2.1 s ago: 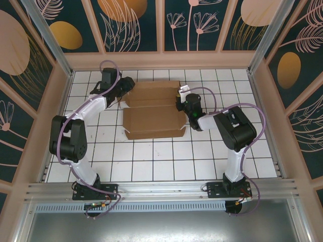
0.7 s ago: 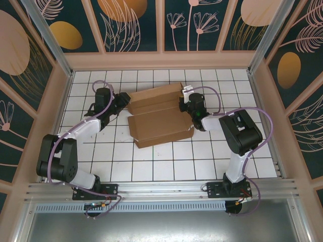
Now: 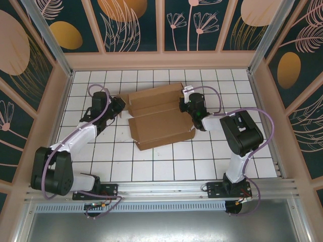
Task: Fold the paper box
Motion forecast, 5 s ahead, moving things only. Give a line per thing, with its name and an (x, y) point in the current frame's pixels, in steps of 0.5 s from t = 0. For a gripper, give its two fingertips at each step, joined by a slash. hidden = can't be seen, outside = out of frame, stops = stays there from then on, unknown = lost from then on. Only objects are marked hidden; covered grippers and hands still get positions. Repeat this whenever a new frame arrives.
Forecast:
robot's left gripper: (122, 103)/(123, 102) (126, 111)/(126, 111) (122, 107)/(123, 106) (118, 105)/(123, 99) (123, 108)/(126, 104) (127, 111)/(129, 108) (134, 109)/(136, 105) (123, 109)/(125, 105) (96, 94)/(102, 90) (109, 99)/(114, 98) (117, 100)/(122, 100)

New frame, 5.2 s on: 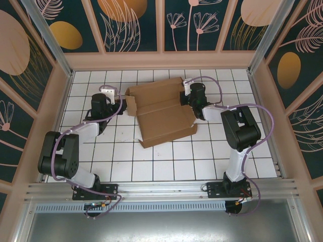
brown cardboard box: (162, 111) (164, 112) (165, 112) (164, 112) (163, 111) (161, 110) (158, 110) (156, 109) (154, 109) (152, 109) (150, 109)
robot's left gripper: (120, 100)/(125, 100) (124, 100)/(129, 101) (122, 103)/(128, 104) (120, 106)/(125, 107) (119, 107)/(125, 109) (118, 101)/(127, 105) (122, 98)/(130, 102) (123, 95)/(130, 98) (120, 94)/(128, 97) (121, 94)/(125, 94) (120, 93)/(121, 93)
robot's right gripper: (182, 92)/(183, 92) (182, 92)/(183, 91) (183, 91)/(183, 91) (182, 91)/(183, 91) (182, 91)/(183, 91) (180, 90)/(181, 90) (178, 91)/(179, 90) (177, 91)/(178, 91) (177, 92)/(177, 91) (175, 92)/(176, 92) (175, 93)/(175, 93)

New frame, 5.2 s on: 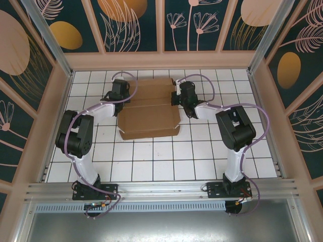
brown cardboard box: (149, 109) (151, 114) (153, 116) (152, 116) (152, 116) (152, 116) (152, 115) (152, 115) (152, 115) (152, 115) (151, 110)
robot's left gripper: (119, 93)/(120, 93) (121, 98)/(124, 98) (120, 103)/(127, 102) (118, 106)/(126, 104) (111, 89)/(119, 86) (114, 88)/(122, 85) (119, 94)/(124, 91) (113, 88)/(120, 84) (100, 88)/(107, 84) (101, 91)/(108, 86) (103, 91)/(110, 87)
robot's right gripper: (174, 93)/(174, 93) (177, 100)/(177, 100) (177, 101)/(184, 100) (180, 103)/(192, 101) (183, 87)/(194, 87) (177, 84)/(187, 84) (175, 87)/(184, 87) (176, 86)/(187, 83) (152, 96)/(159, 84) (149, 94)/(153, 84) (158, 83)/(161, 78)

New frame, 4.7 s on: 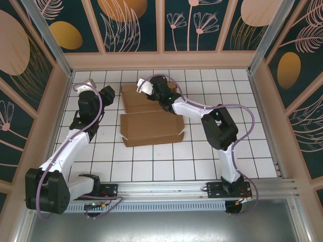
brown cardboard box: (152, 115) (151, 106) (161, 95) (158, 106) (149, 108) (149, 108) (149, 108) (149, 108) (147, 109) (149, 110) (155, 114)
robot's right gripper: (150, 88)/(153, 81) (165, 82)/(169, 79) (172, 96)/(178, 94) (169, 112)/(176, 116) (161, 108)/(170, 111) (158, 93)/(165, 90) (163, 90)/(170, 81) (150, 91)/(156, 81) (153, 93)/(157, 89) (170, 104)/(171, 103) (183, 116)/(187, 116)

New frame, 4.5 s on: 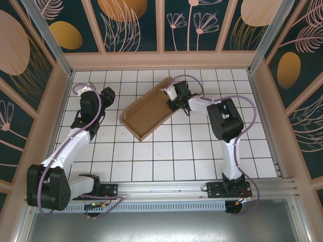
brown cardboard box: (149, 110) (155, 114) (156, 114) (153, 111) (151, 112) (151, 109) (150, 108) (148, 105) (147, 103) (144, 102) (143, 102)
robot's left gripper: (103, 95)/(109, 89) (101, 95)/(108, 89) (101, 96)/(108, 90) (101, 96)/(108, 90) (101, 96)/(108, 90) (103, 94)/(111, 89) (119, 87)/(131, 86) (125, 91)/(137, 92) (127, 91)/(140, 93) (122, 92)/(135, 93) (121, 92)/(133, 93)
robot's right gripper: (170, 104)/(171, 102) (183, 116)/(187, 115) (175, 111)/(186, 110) (178, 105)/(186, 104) (176, 107)/(182, 106) (163, 95)/(169, 95) (157, 85)/(162, 86) (154, 81)/(160, 82) (154, 83)/(159, 84) (154, 85)/(162, 86) (165, 97)/(173, 95)

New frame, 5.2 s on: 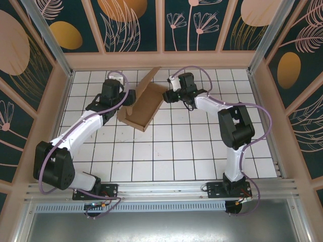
brown cardboard box: (143, 102) (141, 103) (141, 104) (146, 105) (150, 107) (153, 109) stops
robot's left gripper: (119, 92)/(132, 92) (116, 91)/(128, 90) (114, 90)/(125, 88) (102, 87)/(114, 82) (103, 94)/(114, 88) (105, 96)/(115, 90) (105, 96)/(116, 90) (102, 92)/(112, 88) (107, 108)/(118, 110) (113, 114)/(123, 118) (119, 107)/(123, 109)
robot's right gripper: (165, 95)/(173, 91) (156, 88)/(162, 83) (160, 91)/(161, 90) (179, 113)/(181, 112) (174, 107)/(184, 105) (178, 109)/(181, 108) (180, 112)/(188, 111) (181, 95)/(189, 92) (178, 97)/(185, 90) (177, 96)/(183, 89) (177, 94)/(183, 87)

